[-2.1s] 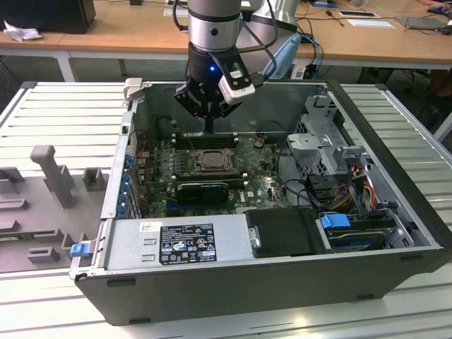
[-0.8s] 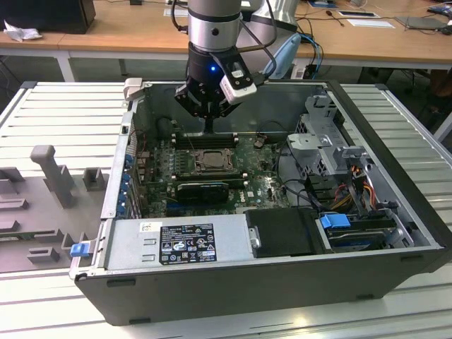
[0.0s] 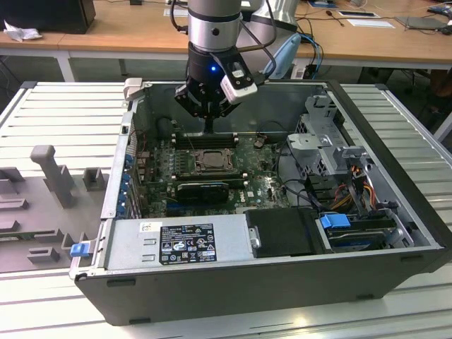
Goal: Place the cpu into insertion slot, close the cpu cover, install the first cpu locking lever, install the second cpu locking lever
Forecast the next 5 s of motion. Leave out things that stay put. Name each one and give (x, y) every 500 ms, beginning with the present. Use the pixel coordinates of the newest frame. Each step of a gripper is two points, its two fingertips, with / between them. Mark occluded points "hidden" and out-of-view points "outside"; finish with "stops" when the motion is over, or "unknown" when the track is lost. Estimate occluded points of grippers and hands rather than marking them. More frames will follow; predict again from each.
gripper: (209, 132)/(208, 132) (208, 132)/(208, 132) (208, 132)/(207, 132) (205, 132)/(204, 132) (201, 133)/(201, 133) (197, 133)/(196, 133) (191, 133)/(191, 133) (185, 134)/(184, 134) (183, 137)/(183, 137) (183, 138)/(182, 138) (179, 138)/(179, 138)

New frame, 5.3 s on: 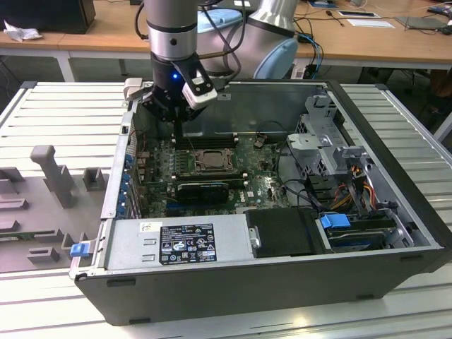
metal cpu locking lever: (189, 141) (189, 140) (190, 140) (193, 139) (194, 139) (194, 139) (199, 140) (208, 145) stops
gripper: (179, 136)/(179, 136) (179, 133)/(179, 133) (181, 133)/(181, 133) (186, 133)/(186, 133) (189, 133)/(188, 133) (191, 133)/(190, 133) (192, 133)/(192, 133) (194, 133)/(193, 133) (195, 133)/(195, 133) (200, 133)/(200, 133) (202, 135)/(201, 135)

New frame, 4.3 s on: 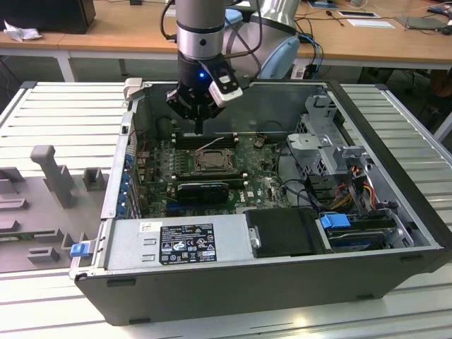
gripper: (199, 133)/(198, 133) (201, 134)/(201, 134) (202, 136)/(202, 136) (203, 139)/(203, 139) (205, 141)/(205, 141) (206, 142)/(205, 142) (206, 142)/(206, 142) (207, 142)/(207, 142) (208, 142)/(208, 142) (212, 141)/(212, 141) (217, 141)/(216, 141)

